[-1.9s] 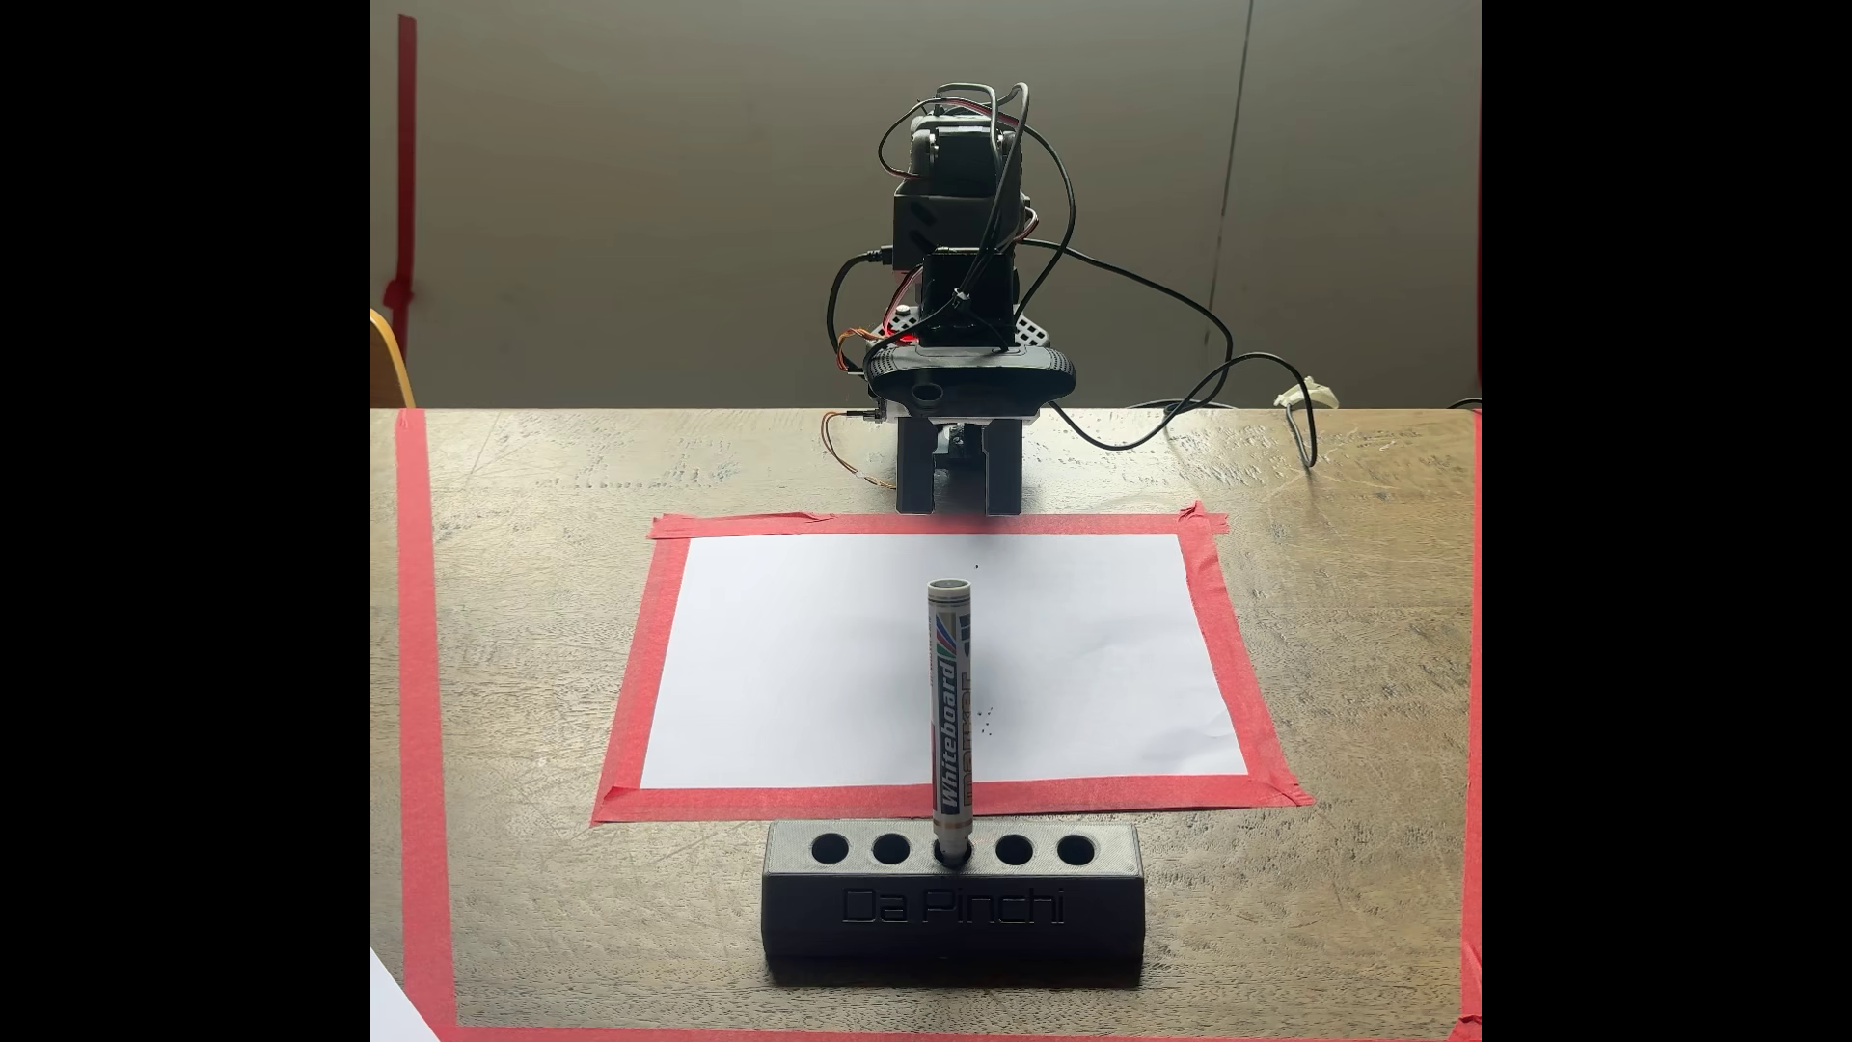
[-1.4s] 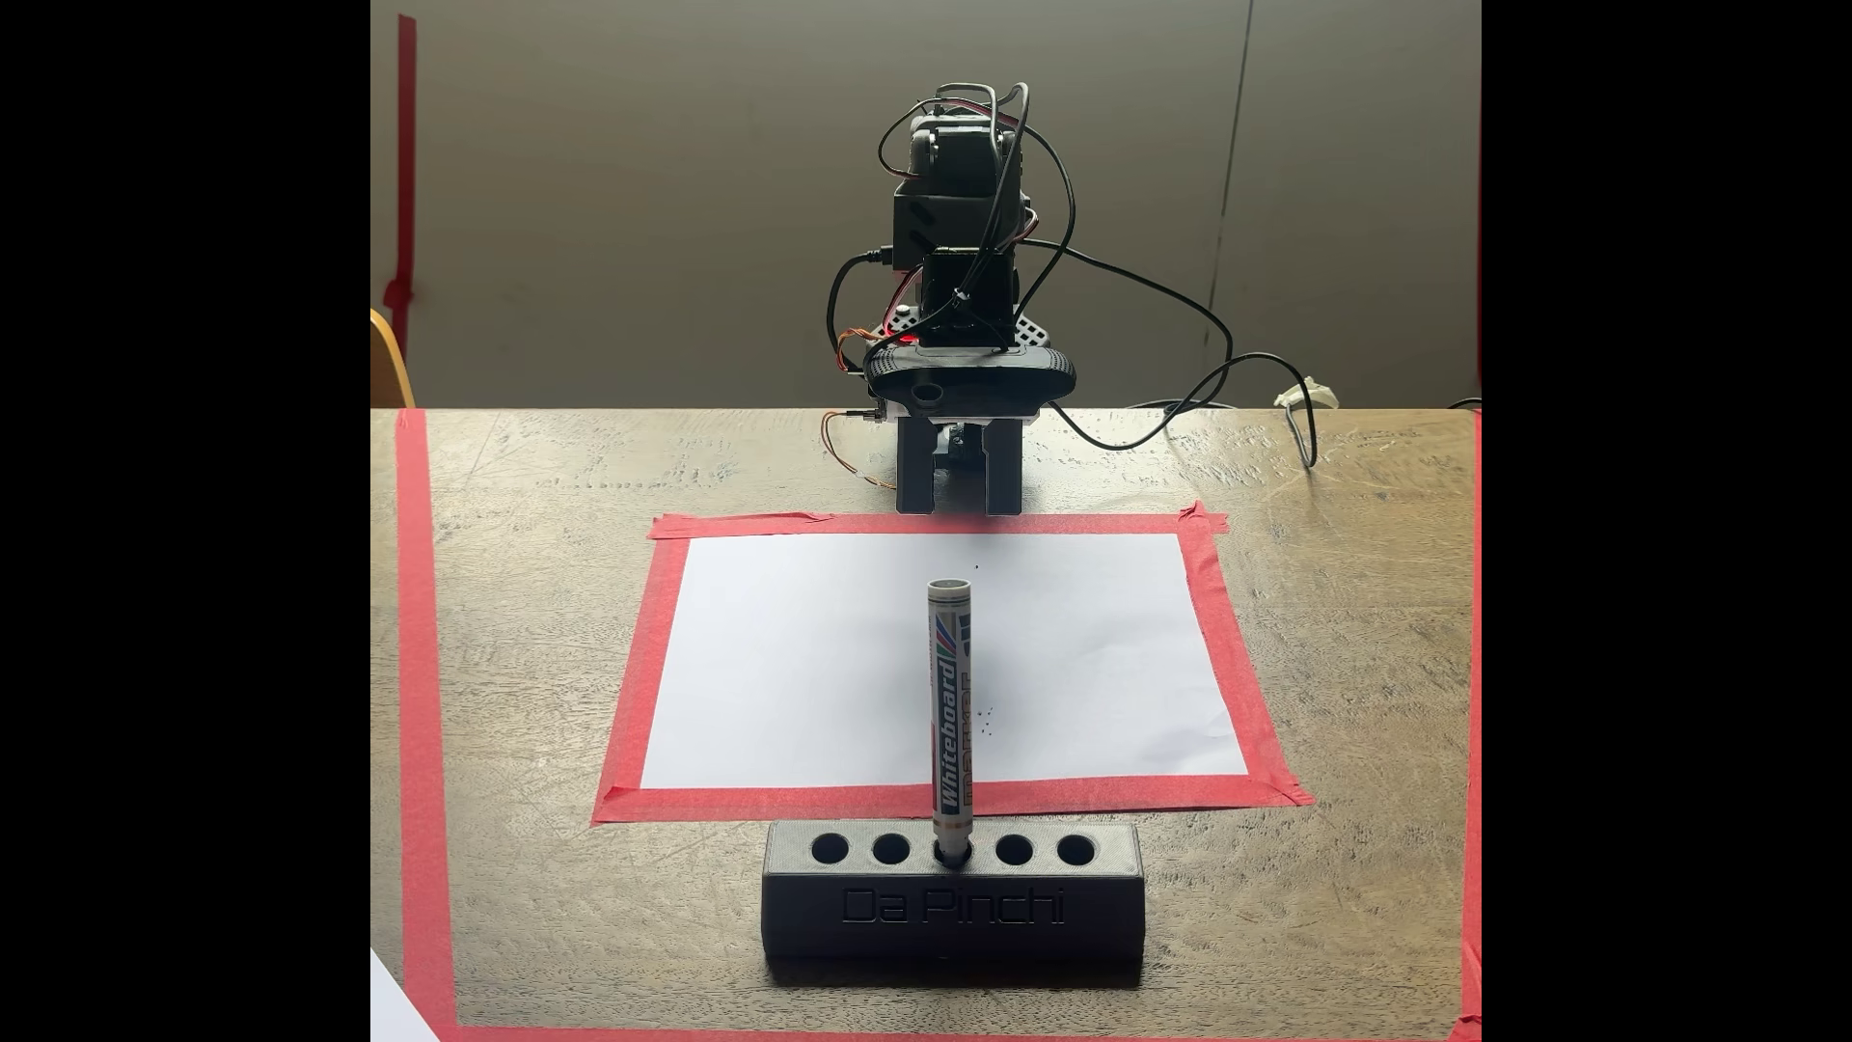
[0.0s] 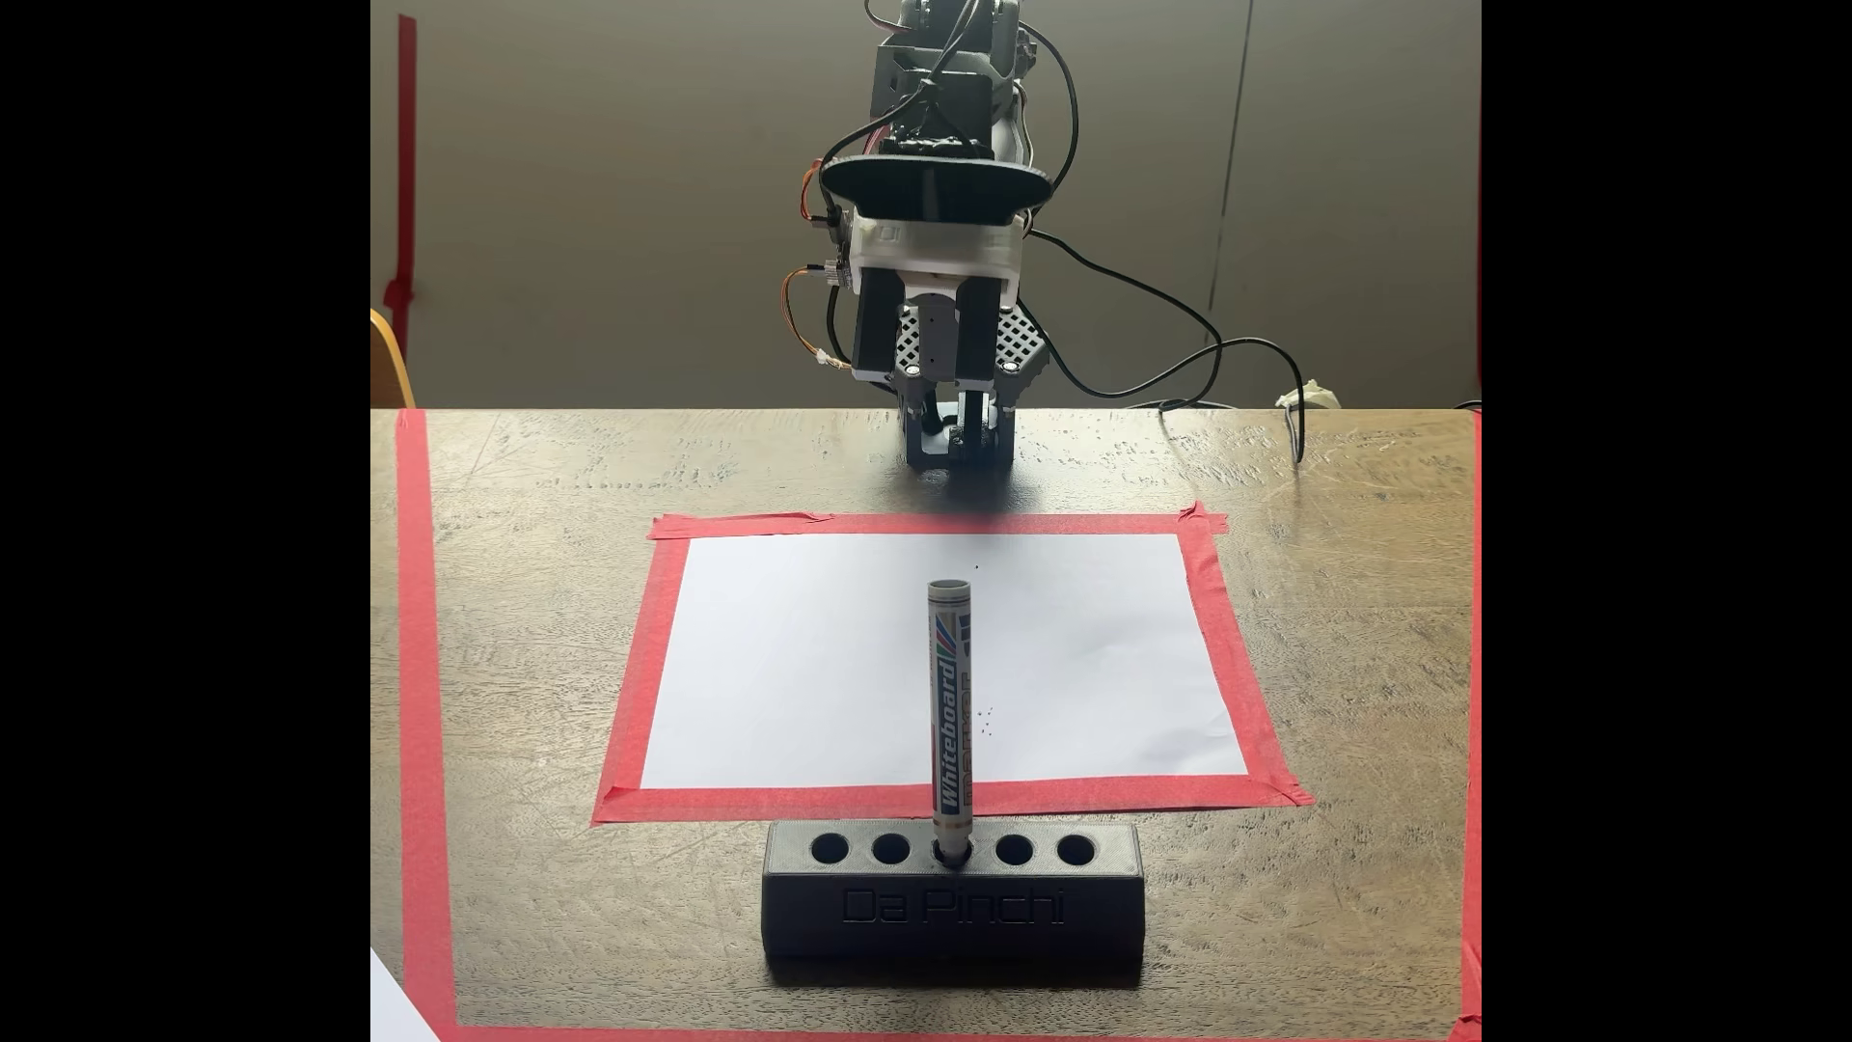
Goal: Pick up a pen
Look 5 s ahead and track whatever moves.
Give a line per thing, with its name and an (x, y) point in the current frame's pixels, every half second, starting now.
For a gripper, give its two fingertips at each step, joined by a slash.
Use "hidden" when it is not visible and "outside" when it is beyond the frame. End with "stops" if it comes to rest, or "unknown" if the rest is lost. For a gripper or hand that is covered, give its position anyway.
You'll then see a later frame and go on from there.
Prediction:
robot gripper: (880, 371)/(975, 376) (892, 383)/(998, 389) (922, 440)/(1037, 443) (912, 525)/(1030, 528) (900, 583)/(1014, 586) (881, 614)/(995, 618) (869, 618)/(984, 624) (873, 617)/(985, 622) (883, 617)/(994, 620) (894, 617)/(1002, 618) (900, 617)/(1007, 617)

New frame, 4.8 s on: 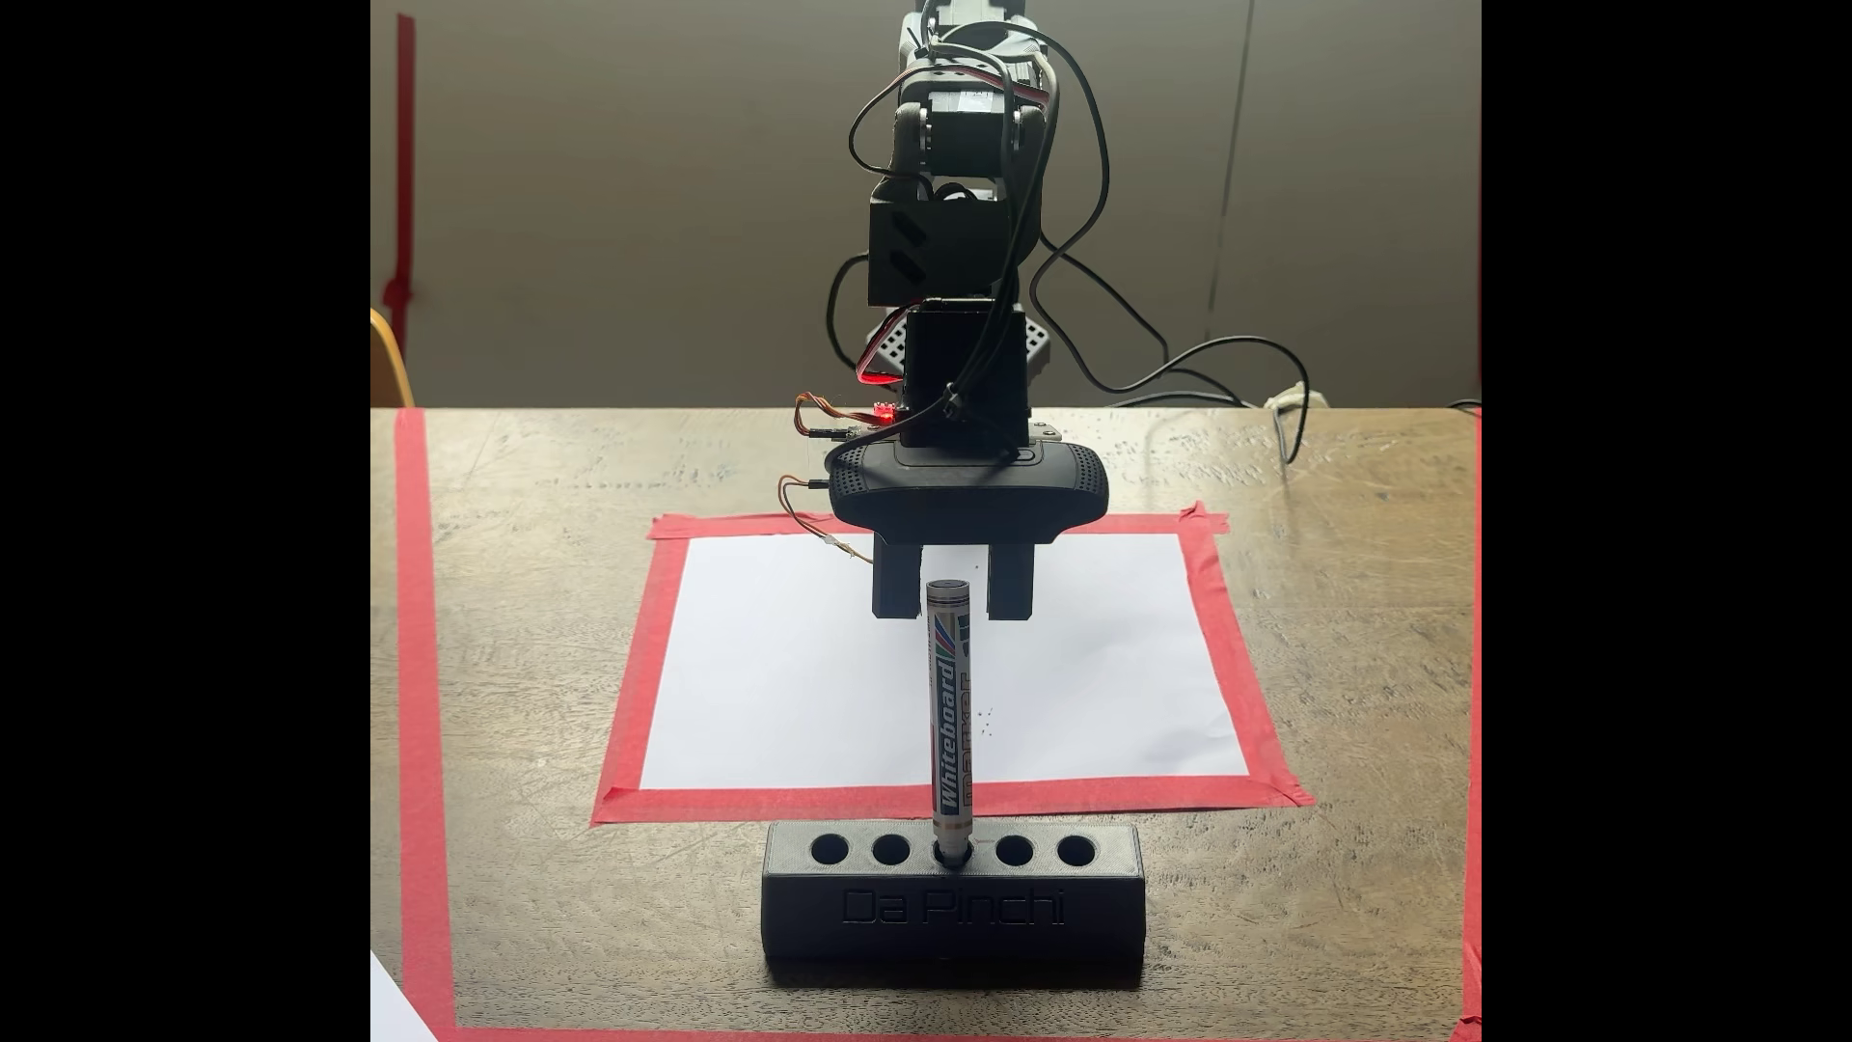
whiteboard marker: (952, 747) (952, 747) (952, 747) (952, 747) (954, 747) (955, 747) (955, 747) (955, 747) (955, 745) (955, 741) (947, 611)
robot gripper: (900, 617)/(1007, 617) (900, 617)/(1007, 617) (898, 617)/(1005, 617) (898, 617)/(1001, 617) (912, 617)/(999, 617) (919, 617)/(996, 617) (920, 617)/(995, 617) (920, 617)/(995, 617) (920, 614)/(995, 615) (920, 608)/(995, 611) (914, 498)/(987, 501)

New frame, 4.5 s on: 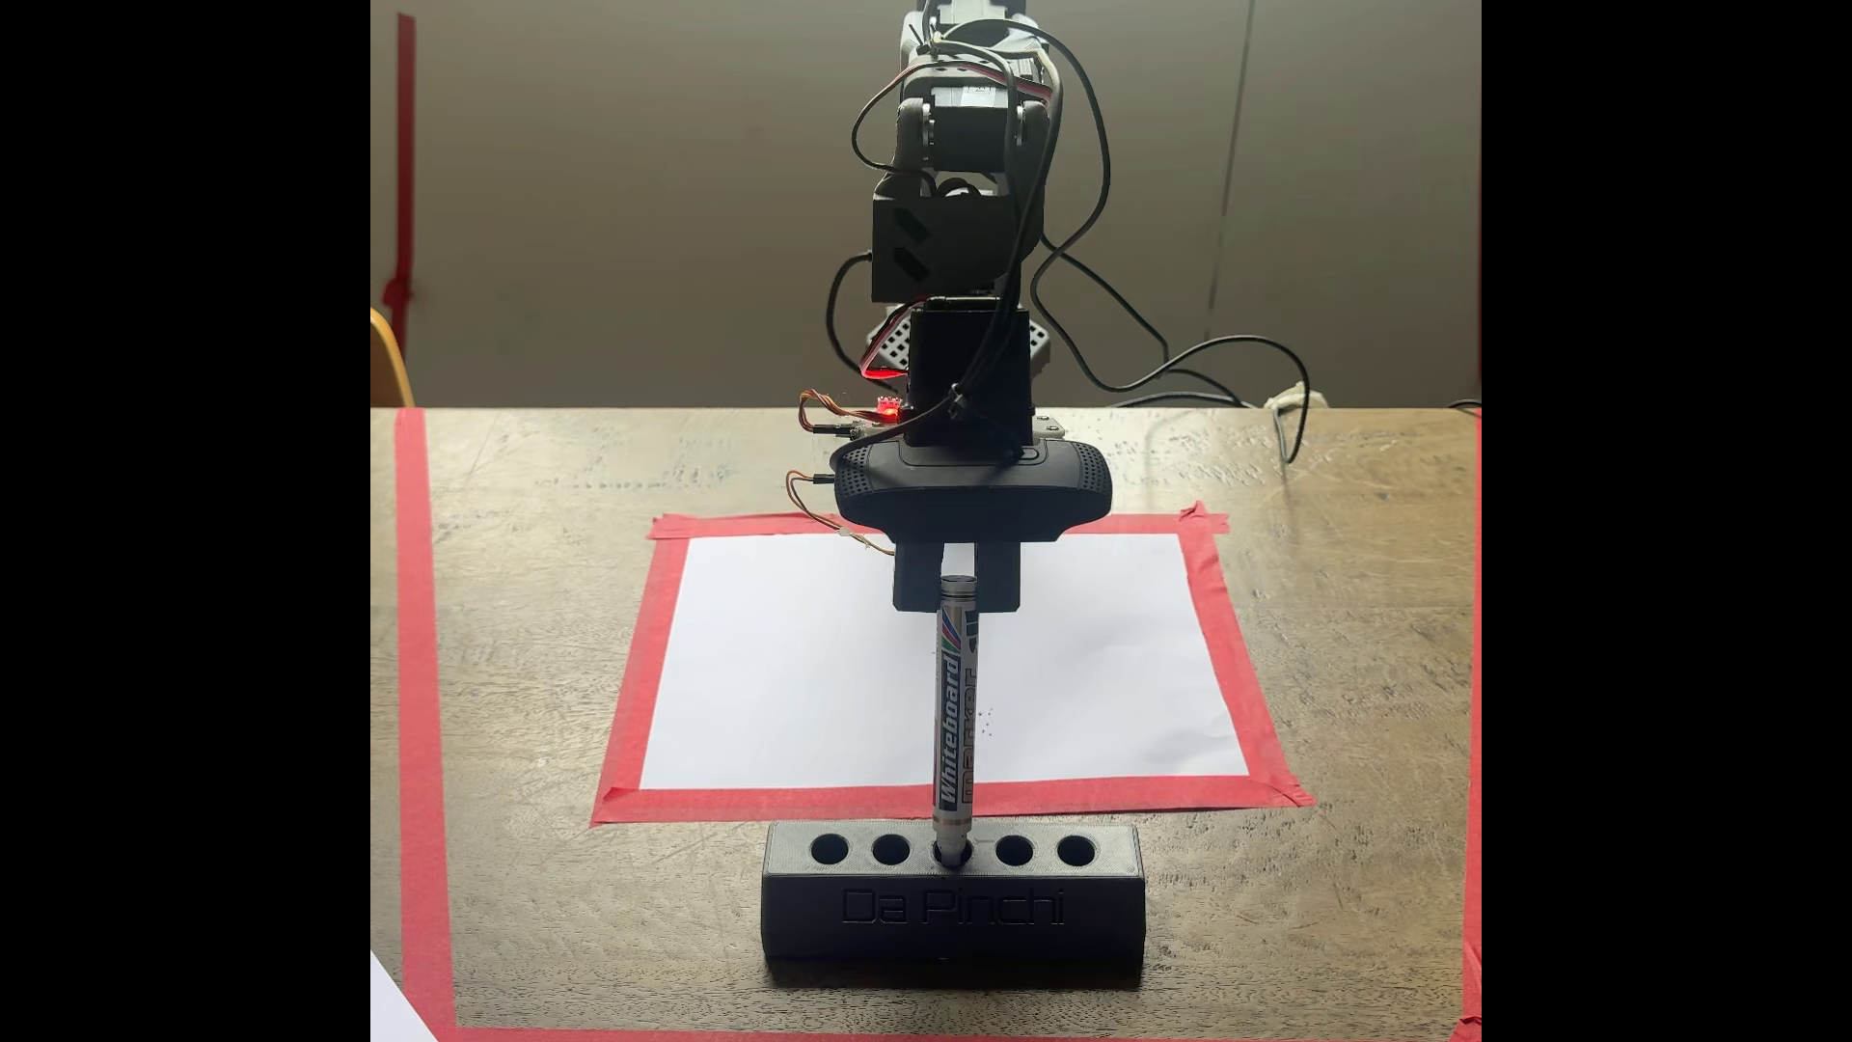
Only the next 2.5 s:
whiteboard marker: (955, 741) (947, 611) (940, 509) stops
robot gripper: (920, 608)/(995, 611) (914, 498)/(987, 501) (909, 414)/(980, 417) (915, 429)/(981, 432) stops

